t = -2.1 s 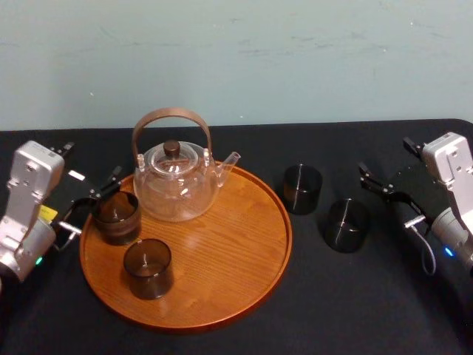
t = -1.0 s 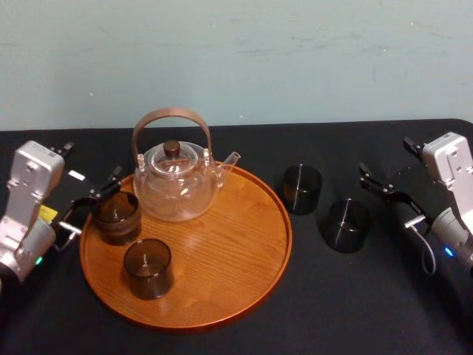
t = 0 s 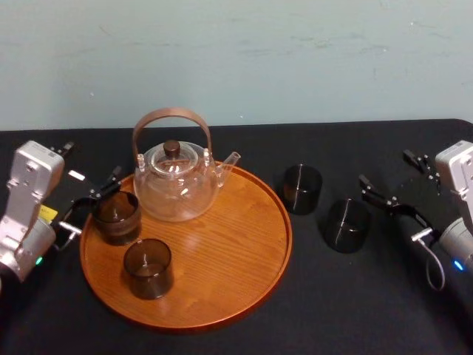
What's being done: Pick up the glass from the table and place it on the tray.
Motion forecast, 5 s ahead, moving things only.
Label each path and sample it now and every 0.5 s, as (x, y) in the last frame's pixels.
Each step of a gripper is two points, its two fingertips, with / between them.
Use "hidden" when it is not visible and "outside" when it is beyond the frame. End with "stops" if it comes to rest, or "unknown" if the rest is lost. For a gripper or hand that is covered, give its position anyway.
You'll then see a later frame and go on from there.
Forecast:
smoky glass cup: (347, 226) (347, 226) (347, 226) (347, 226) (347, 226) (347, 226) (347, 225) (344, 223) (341, 223) (337, 221) (319, 223)
robot's right gripper: (364, 175)/(405, 154) (347, 199)/(388, 174) (341, 218)/(381, 194) (341, 230)/(381, 207) (341, 237)/(379, 216) (339, 234)/(377, 213) (332, 227)/(369, 207) (320, 228)/(355, 208) (323, 227)/(354, 208) (321, 225)/(353, 206) (298, 228)/(329, 203)

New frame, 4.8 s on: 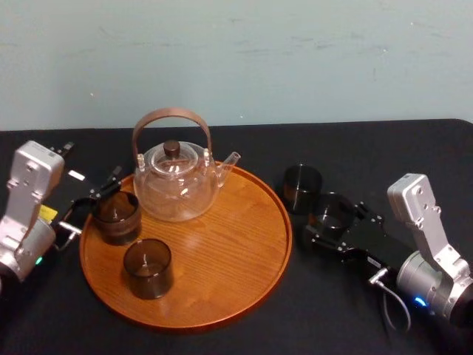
smoky glass cup: (331, 220) (302, 228) (272, 237) (254, 243) (234, 254) (222, 259) (213, 263) stops
robot's right gripper: (310, 225)/(341, 203) (280, 235)/(310, 208) (254, 246)/(281, 216) (234, 254)/(261, 222) (213, 266)/(239, 233) (197, 271)/(221, 237) (195, 276)/(218, 242) (194, 277)/(220, 240) (197, 271)/(224, 233) (218, 256)/(247, 216) (289, 231)/(325, 199)

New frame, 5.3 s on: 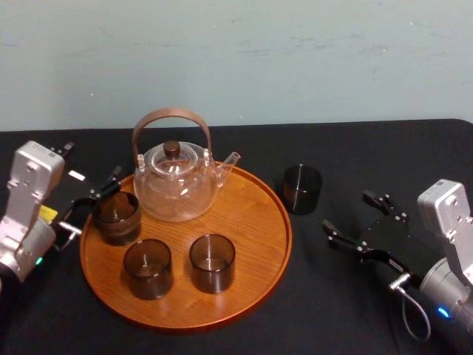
robot's right gripper: (327, 220)/(365, 194) (332, 213)/(371, 190) (327, 210)/(364, 187) (315, 203)/(351, 182) (306, 200)/(340, 178) (296, 193)/(328, 171) (289, 187)/(320, 165) (286, 187)/(316, 165) stops

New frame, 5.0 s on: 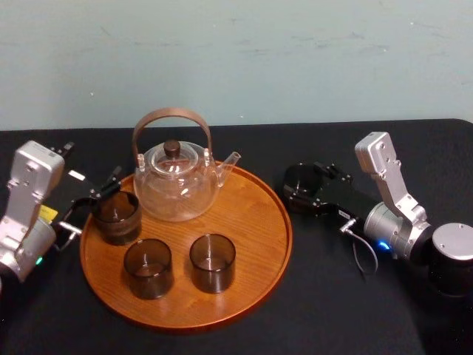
smoky glass cup: (302, 189) (302, 189) (302, 189) (302, 189) (302, 189) (302, 189) (302, 189) (304, 189) (297, 183) (282, 185) (264, 191)
robot's right gripper: (287, 186)/(314, 166) (287, 186)/(314, 166) (287, 186)/(314, 166) (287, 186)/(314, 166) (287, 186)/(314, 166) (287, 186)/(314, 166) (287, 186)/(314, 166) (288, 187)/(315, 168) (285, 178)/(312, 156) (261, 185)/(287, 160) (245, 192)/(270, 166)

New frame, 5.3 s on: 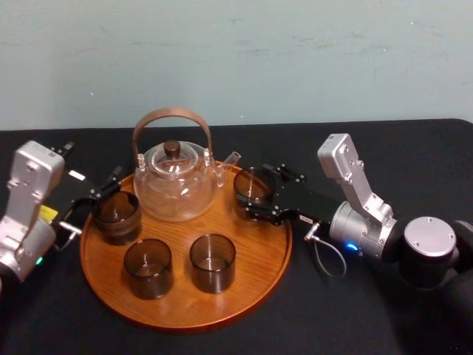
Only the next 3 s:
smoky glass cup: (253, 194) (251, 199) (250, 203) stops
robot's right gripper: (238, 194)/(262, 168) (236, 201)/(260, 175) (235, 203)/(258, 177) (235, 204)/(260, 175) (243, 195)/(269, 166) (278, 175)/(309, 144) (342, 183)/(379, 158)

